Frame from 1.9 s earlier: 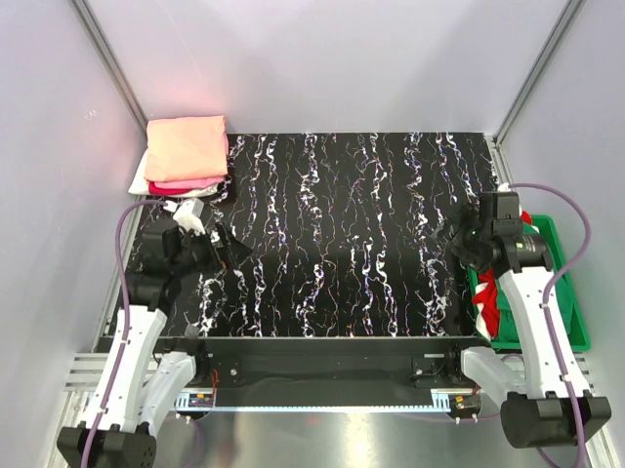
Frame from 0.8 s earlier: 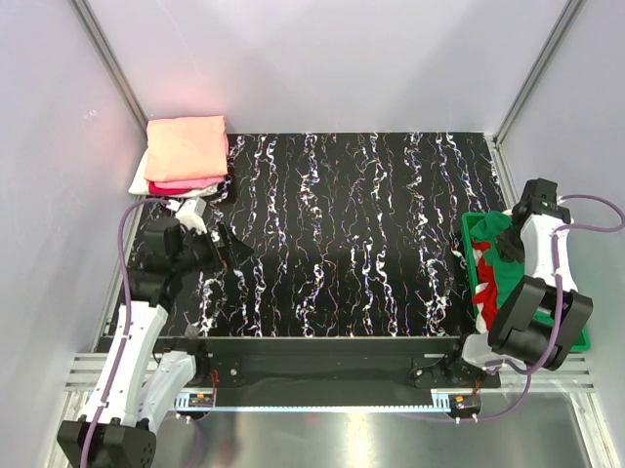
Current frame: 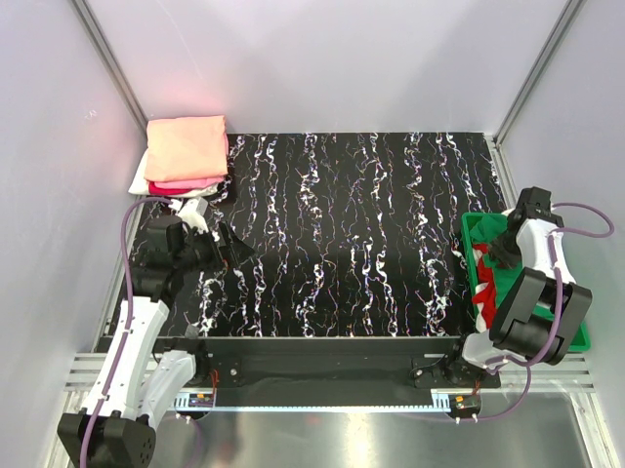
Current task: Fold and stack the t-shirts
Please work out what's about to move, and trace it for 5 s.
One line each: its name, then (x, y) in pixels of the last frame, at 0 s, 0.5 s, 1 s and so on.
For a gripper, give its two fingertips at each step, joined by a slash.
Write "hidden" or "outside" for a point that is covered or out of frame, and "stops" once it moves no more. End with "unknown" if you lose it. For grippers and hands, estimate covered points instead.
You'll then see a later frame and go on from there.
green t-shirt: (527, 283) (524, 274) (428, 187) (346, 203) (327, 223) (327, 223) (323, 226) (319, 239) (313, 241) (316, 240) (326, 242)
robot's left gripper: (227, 255)/(253, 250) (227, 255)/(253, 250) (225, 254)/(252, 250) (223, 254)/(250, 249) (241, 264)/(269, 259) (274, 271)/(300, 265) (299, 259)/(299, 259) (283, 279)/(283, 279) (277, 279)/(277, 279) (260, 272)/(260, 272) (259, 286)/(259, 286)
robot's right gripper: (494, 260)/(499, 266) (498, 258)/(498, 258) (443, 127)/(443, 127) (423, 225)/(442, 252) (389, 216)/(413, 236) (371, 236)/(398, 250) (370, 253)/(398, 264) (302, 250)/(327, 246) (316, 252)/(316, 252) (408, 218)/(421, 223) (393, 235)/(418, 247)

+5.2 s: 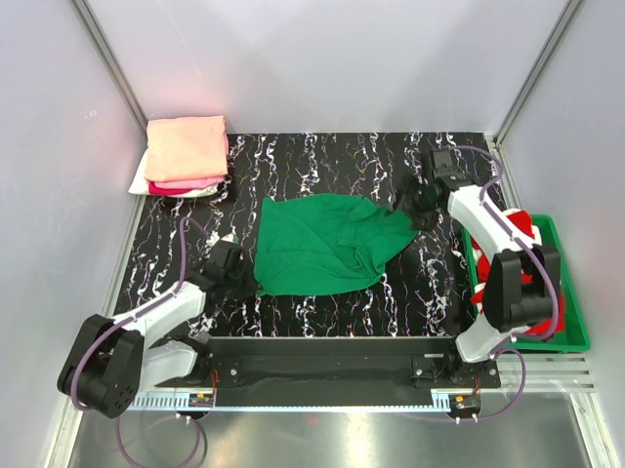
green t-shirt: (329, 243) (329, 243) (329, 243) (329, 243) (340, 239) (353, 235) (358, 235) (324, 264) (320, 266) (322, 254) (334, 224)
robot's left gripper: (260, 288)/(260, 288) (263, 284)/(263, 284) (263, 284)/(263, 284) (264, 284)/(264, 284) (236, 231)/(236, 231) (146, 208)/(146, 208) (197, 131)/(197, 131) (218, 224)/(246, 213) (227, 244)/(254, 232) (240, 222)/(265, 211) (248, 189)/(272, 178)
robot's right gripper: (386, 215)/(409, 227) (367, 191)/(388, 202) (363, 203)/(377, 209) (371, 207)/(371, 207) (405, 171)/(405, 171) (549, 186)/(549, 186) (480, 61)/(480, 61) (421, 150)/(450, 165) (369, 202)/(395, 214) (364, 189)/(389, 201) (370, 159)/(391, 172)

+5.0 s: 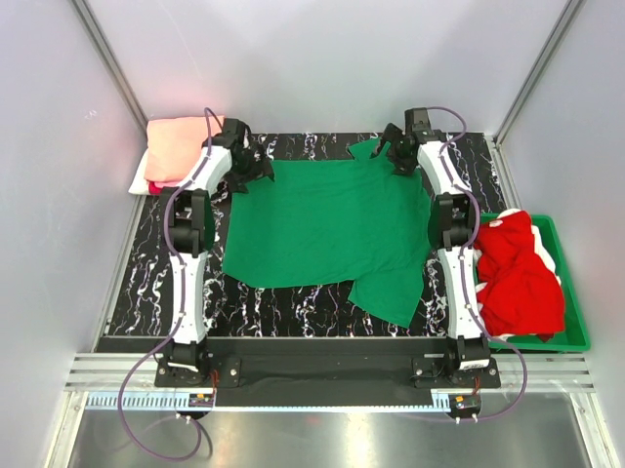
robot's left gripper: (248, 191)/(272, 180) (234, 176)/(263, 166) (217, 281)/(243, 269) (226, 279)/(243, 270) (233, 259)/(233, 259) (224, 248)/(244, 242) (221, 288)/(239, 279) (237, 268)/(237, 268) stops
robot's right gripper: (371, 159)/(392, 172) (382, 135)/(407, 147) (393, 235)/(418, 253) (395, 239)/(420, 257) (394, 242)/(420, 258) (393, 243)/(419, 260) (395, 254)/(422, 271) (404, 268)/(430, 288) (406, 302)/(426, 319) (404, 307)/(408, 310) (392, 301)/(413, 312)

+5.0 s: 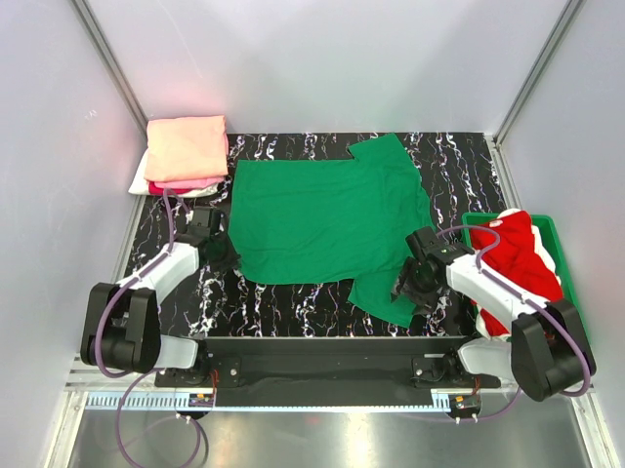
green t-shirt: (334, 224) (334, 224) (334, 225) (334, 226) (330, 223) (332, 210) stops
robot's left gripper: (239, 264)/(239, 264) (239, 265)/(239, 265) (242, 264)/(242, 264) (242, 271)/(242, 271) (245, 274)/(245, 274) (242, 246)/(242, 246) (235, 242)/(235, 242) (206, 230)/(227, 219) (217, 268)/(235, 255) (225, 255)/(238, 245) (234, 246)/(234, 246)
robot's right gripper: (392, 301)/(413, 312) (383, 309)/(404, 318) (388, 318)/(390, 319) (403, 309)/(403, 309) (403, 258)/(403, 258) (405, 201)/(405, 201) (400, 190)/(400, 190) (402, 182)/(427, 193) (428, 239)/(451, 255) (424, 238)/(441, 253) (428, 241)/(428, 241)

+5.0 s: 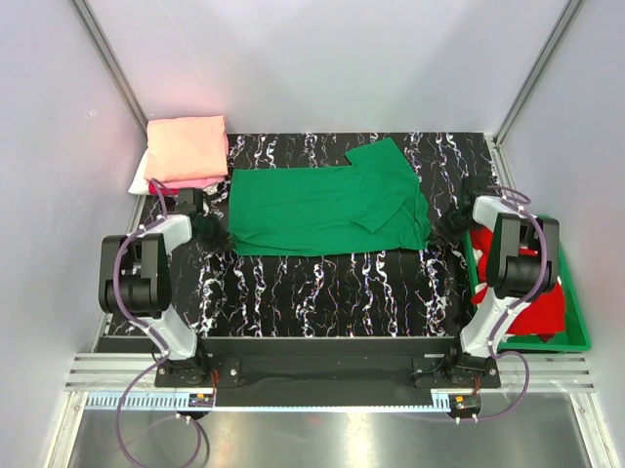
green t-shirt: (333, 206) (343, 196) (337, 202) (348, 146) (341, 187) (339, 216) (339, 216) (338, 213) (330, 215) (330, 215) (333, 238)
robot's left gripper: (234, 246)/(234, 246) (216, 201)/(216, 201) (204, 171)/(204, 171) (217, 109)/(217, 109) (228, 231)/(233, 226) (215, 266)/(236, 249) (240, 261)/(257, 249) (233, 256)/(248, 246) (219, 259)/(240, 247) (237, 251)/(256, 242) (234, 283)/(254, 273)
robot's right gripper: (428, 241)/(428, 241) (461, 199)/(461, 199) (473, 150)/(473, 150) (465, 99)/(465, 99) (446, 207)/(452, 219) (449, 211)/(462, 232) (420, 238)/(430, 249) (429, 227)/(442, 239) (434, 220)/(448, 231) (396, 244)/(408, 253) (408, 260)/(427, 273)

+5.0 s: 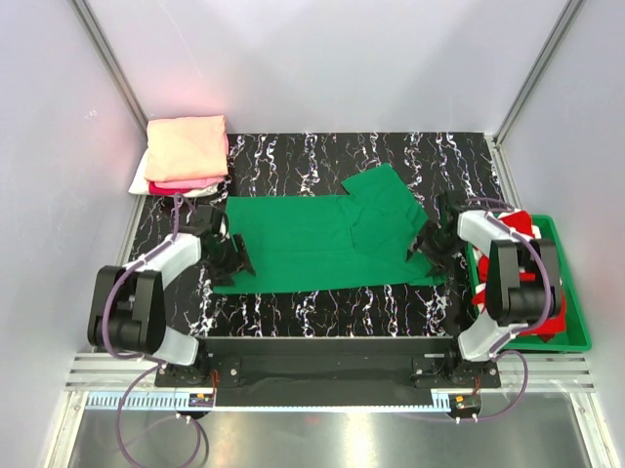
green t-shirt: (333, 239) (334, 240) (334, 240) (334, 241) (334, 241) (334, 241) (334, 241) (334, 240) (334, 243) (334, 250) (334, 256)
robot's left gripper: (234, 283)/(254, 273) (223, 248)/(249, 241) (219, 257)/(243, 251) (206, 256)/(227, 246) (210, 219)/(227, 209) (222, 207)/(236, 199) (236, 201)/(236, 201) (234, 195)/(234, 195) (230, 205)/(230, 205) (225, 216)/(225, 216) (221, 226)/(221, 226)
robot's right gripper: (408, 260)/(427, 274) (409, 171)/(430, 182) (387, 161)/(400, 170) (378, 169)/(382, 172) (380, 174)/(380, 174) (385, 179)/(385, 179) (386, 179)/(386, 179) (388, 176)/(388, 176) (398, 191)/(398, 191) (419, 208)/(419, 208) (423, 225)/(423, 225)

